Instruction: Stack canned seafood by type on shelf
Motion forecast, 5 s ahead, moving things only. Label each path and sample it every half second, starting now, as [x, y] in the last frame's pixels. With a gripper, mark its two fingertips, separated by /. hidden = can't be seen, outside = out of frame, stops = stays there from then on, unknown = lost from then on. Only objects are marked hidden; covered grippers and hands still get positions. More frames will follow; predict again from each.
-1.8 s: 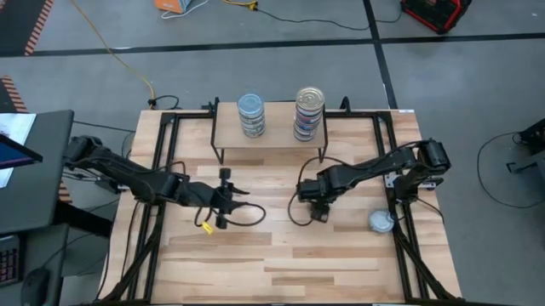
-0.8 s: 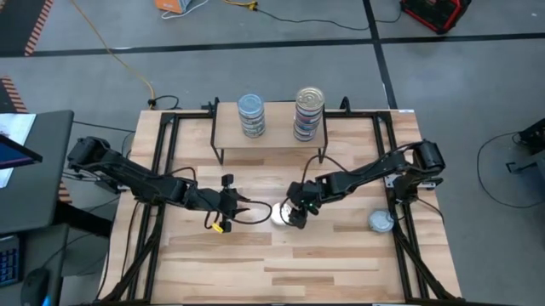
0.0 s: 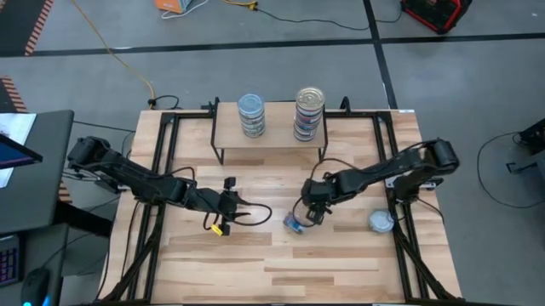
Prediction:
pink and blue can with gold lid: [294, 224] [295, 224] [293, 223] [292, 222] [292, 222] [292, 223] [300, 191] [316, 133] [319, 92] [314, 89] [311, 90]
robot's left gripper: [252, 206]/[251, 213] [258, 203]/[258, 211] [258, 198]/[258, 209] [257, 197]/[257, 208] [257, 197]/[257, 208] [257, 197]/[257, 208] [261, 198]/[262, 210] [264, 212]/[261, 223] [258, 194]/[256, 205] [249, 185]/[249, 197] [249, 184]/[248, 195]
robot's right gripper: [311, 208]/[315, 199] [305, 227]/[307, 214] [293, 226]/[299, 207] [286, 226]/[293, 209] [287, 231]/[294, 215] [292, 231]/[298, 217] [295, 216]/[298, 204] [317, 141]/[323, 127] [318, 98]/[326, 85] [314, 93]/[320, 79] [311, 96]/[318, 82]

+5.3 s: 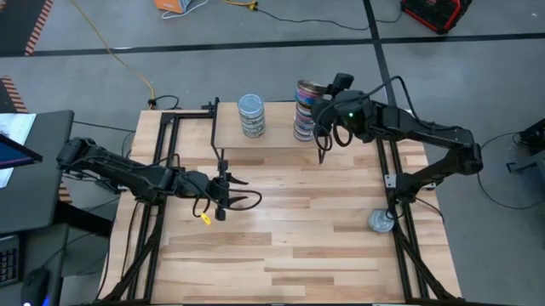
robot's right gripper: [310, 101]/[316, 86] [315, 102]/[323, 84] [316, 103]/[323, 84] [317, 102]/[324, 82] [319, 104]/[325, 85] [319, 104]/[326, 85] [320, 111]/[326, 91] [335, 168]/[339, 150] [369, 218]/[374, 203] [379, 227]/[382, 211] [329, 224]/[331, 208]

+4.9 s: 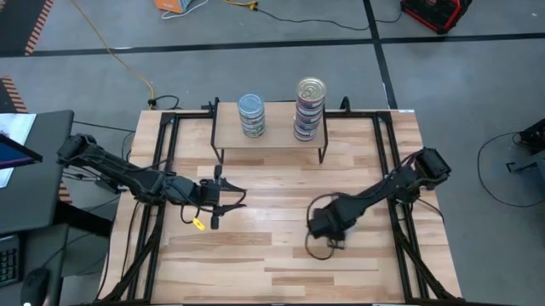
green-labelled can with silver lid: hidden hidden [312, 213] [312, 213] [312, 213] [306, 210] [297, 206] [290, 203] stops
robot's left gripper: [247, 192]/[247, 204] [255, 202]/[254, 214] [286, 212]/[284, 223] [303, 210]/[299, 219] [303, 212]/[299, 217] [295, 206]/[295, 206] [284, 213]/[284, 213] [295, 208]/[292, 219] [298, 195]/[291, 212] [303, 197]/[294, 212] [297, 196]/[288, 209]
robot's right gripper: [339, 230]/[341, 214] [319, 219]/[320, 202] [324, 194]/[332, 180] [330, 179]/[340, 164] [333, 180]/[343, 165] [333, 180]/[343, 165] [333, 180]/[343, 165] [334, 181]/[345, 166] [335, 181]/[346, 167] [338, 177]/[349, 163] [338, 175]/[349, 161]

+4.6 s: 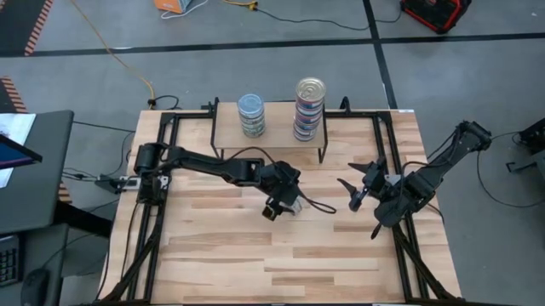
green-labelled can with silver lid: [290, 205] [287, 203] [283, 201] [278, 191] [268, 150] [258, 109] [256, 96] [256, 99] [254, 99] stops
robot's left gripper: [302, 196]/[294, 211] [296, 196]/[287, 209] [289, 203]/[285, 209] [275, 187]/[271, 194] [260, 122]/[263, 131] [248, 90]/[252, 95] [255, 91]/[258, 94] [253, 95]/[257, 98] [248, 94]/[256, 100] [243, 89]/[252, 99] [248, 84]/[256, 103]

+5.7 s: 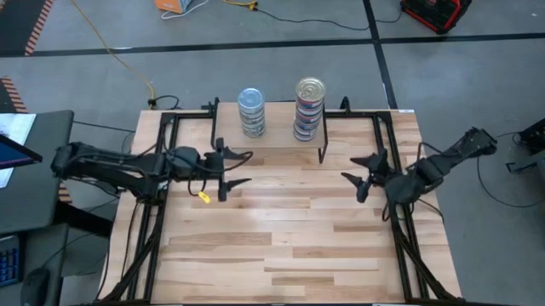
robot's left gripper: [250, 158]/[252, 178] [248, 181]/[247, 200] [245, 193]/[242, 210] [241, 189]/[241, 206] [235, 194]/[234, 210] [223, 195]/[220, 211] [216, 189]/[212, 204] stops
robot's right gripper: [343, 171]/[351, 158] [332, 175]/[338, 163] [334, 167]/[336, 156] [337, 176]/[338, 164] [348, 179]/[347, 165] [349, 187]/[346, 171] [349, 187]/[346, 172] [349, 187]/[346, 171] [349, 188]/[346, 170] [343, 193]/[340, 177] [343, 194]/[341, 177]

